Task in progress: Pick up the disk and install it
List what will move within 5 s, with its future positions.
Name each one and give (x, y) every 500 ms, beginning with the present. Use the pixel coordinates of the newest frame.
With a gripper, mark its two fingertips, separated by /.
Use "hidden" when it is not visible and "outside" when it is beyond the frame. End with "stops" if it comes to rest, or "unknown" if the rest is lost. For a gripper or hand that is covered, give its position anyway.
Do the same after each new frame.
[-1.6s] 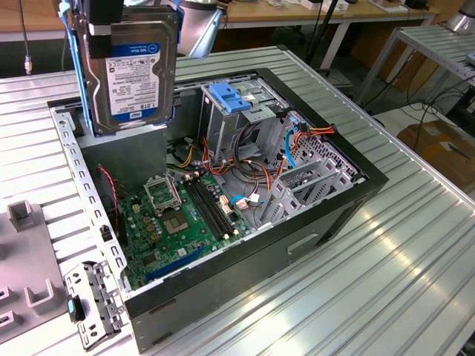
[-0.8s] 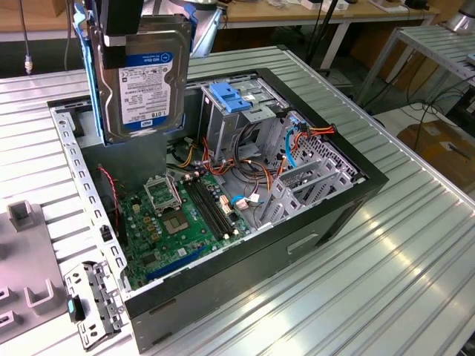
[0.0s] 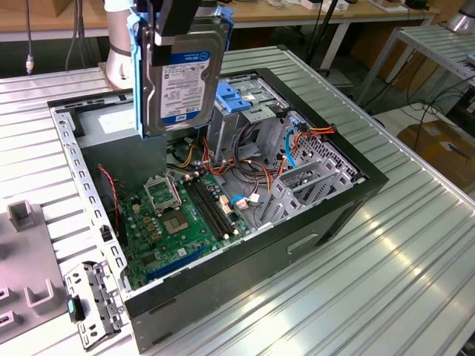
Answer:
hard drive in blue caddy: (179, 74) (181, 74) (183, 75) (184, 75) (185, 76) (188, 79) (190, 82) (191, 84) (193, 86) (194, 89) (197, 93)
gripper: (148, 52)/(157, 65) (155, 52)/(165, 65) (155, 52)/(165, 65) (156, 52)/(166, 65) (157, 53)/(167, 66) (159, 56)/(169, 69) (161, 58)/(171, 72) (162, 61)/(173, 74) (164, 63)/(175, 76) (166, 65)/(177, 79) (168, 67)/(179, 82)

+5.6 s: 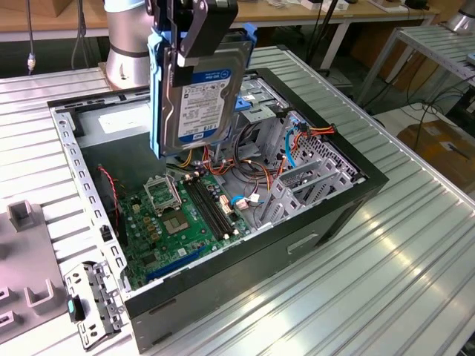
hard drive in blue caddy: (200, 96) (201, 97) (202, 98) (204, 101) (210, 108) (220, 118) (235, 122) (247, 122) (258, 120) (269, 119) (280, 117)
gripper: (171, 71)/(182, 85) (171, 72)/(183, 86) (172, 72)/(183, 87) (173, 74)/(184, 88) (180, 82)/(192, 98) (190, 95)/(203, 112) (203, 98)/(217, 115) (223, 97)/(237, 113) (240, 95)/(254, 111) (254, 93)/(268, 109) (265, 92)/(280, 106)

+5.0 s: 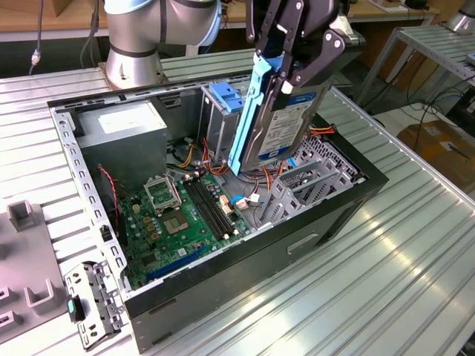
hard drive in blue caddy: (280, 117) (285, 116) (285, 116) (287, 118) (290, 120) (297, 121) (305, 120) (312, 119) (316, 120) (320, 121) (323, 124)
gripper: (265, 92)/(280, 106) (268, 91)/(283, 106) (268, 91)/(283, 106) (268, 91)/(283, 106) (273, 95)/(288, 110) (282, 95)/(296, 110) (291, 96)/(305, 109) (299, 95)/(314, 109) (303, 96)/(318, 109) (309, 98)/(323, 111) (313, 101)/(326, 114)

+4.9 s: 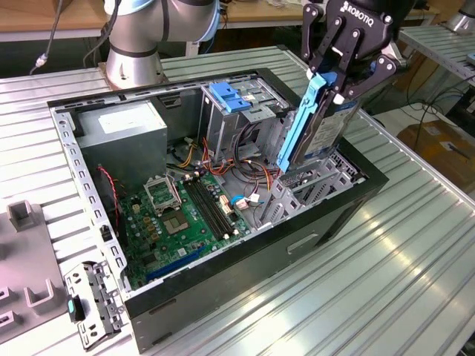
hard drive in blue caddy: (323, 123) (323, 126) (324, 129) (324, 133) (324, 136) (323, 138) (322, 140) (321, 142) (316, 152) (308, 168) (300, 184)
gripper: (312, 100)/(326, 113) (313, 104)/(326, 117) (315, 107)/(328, 120) (315, 111)/(328, 124) (316, 115)/(329, 128) (316, 116)/(328, 129) (314, 119)/(327, 133) (313, 121)/(326, 134) (313, 121)/(325, 134) (313, 121)/(325, 134) (310, 119)/(329, 138)

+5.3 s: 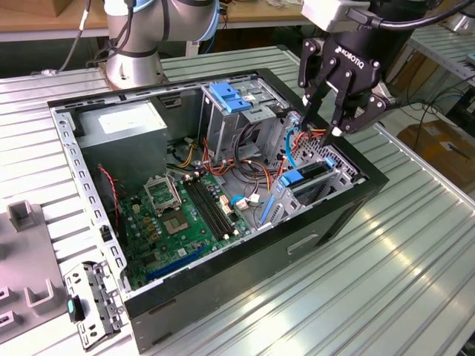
gripper: (308, 123)/(326, 142) (307, 137)/(316, 146) (309, 146)/(310, 146) (308, 152)/(308, 152) (307, 161)/(308, 162) (307, 162)/(307, 163) (306, 162)/(307, 162) (306, 162)/(307, 162) (306, 162)/(306, 162) (311, 159)/(312, 160) (315, 158)/(315, 158)

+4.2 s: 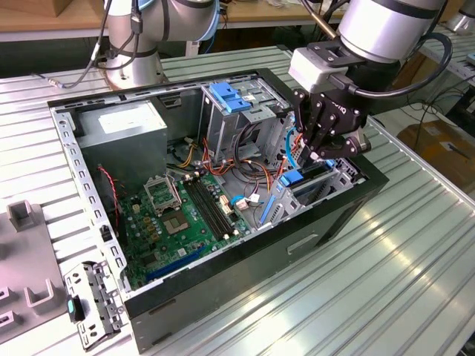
gripper: (306, 162)/(306, 162) (313, 159)/(314, 159) (315, 158)/(316, 158) (316, 158)/(316, 158) (322, 154)/(322, 155) (330, 150)/(330, 151) (336, 146)/(337, 147) (339, 144)/(339, 144) (339, 144)/(340, 144) (341, 142)/(341, 142) (340, 139)/(341, 139)

